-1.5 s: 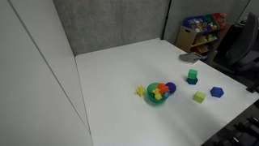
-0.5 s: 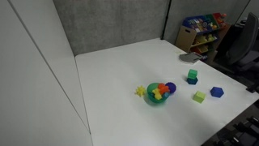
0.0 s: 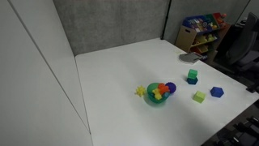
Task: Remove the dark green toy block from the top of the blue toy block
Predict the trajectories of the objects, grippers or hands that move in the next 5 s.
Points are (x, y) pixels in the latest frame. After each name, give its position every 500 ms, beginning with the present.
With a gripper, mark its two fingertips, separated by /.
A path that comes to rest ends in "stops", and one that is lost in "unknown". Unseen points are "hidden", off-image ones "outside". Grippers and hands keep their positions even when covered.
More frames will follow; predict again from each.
gripper: outside/(257, 33) (225, 36)/(216, 38) (204, 48)/(193, 51) (195, 56)/(183, 57) (193, 57)/(181, 58) (196, 60)/(184, 60) (202, 64)/(189, 64) (203, 67)/(191, 65) (200, 71)/(188, 69) (199, 74)/(187, 72) (196, 75)/(188, 74)

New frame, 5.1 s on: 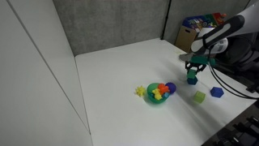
dark green toy block: (191, 74) (186, 74) (180, 74) (178, 76) (178, 79) (180, 79) (182, 78) (185, 80) (188, 87) (188, 91) (184, 98)
gripper: (195, 74)/(188, 73) (187, 70)/(180, 69) (183, 74)/(176, 74) (183, 77)/(176, 77) (181, 79)/(174, 79) (186, 76)/(179, 78) (188, 74)/(183, 77) (190, 78)/(185, 82) (194, 84)/(190, 88) (193, 88)/(190, 92) (192, 89)/(188, 94)

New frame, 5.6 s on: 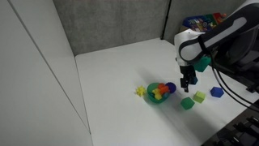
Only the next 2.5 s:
gripper: (193, 84)/(187, 92) (193, 75)/(186, 82) (197, 66)/(187, 72) (204, 61)/(191, 65) (214, 45)/(200, 48) (226, 25)/(211, 28)

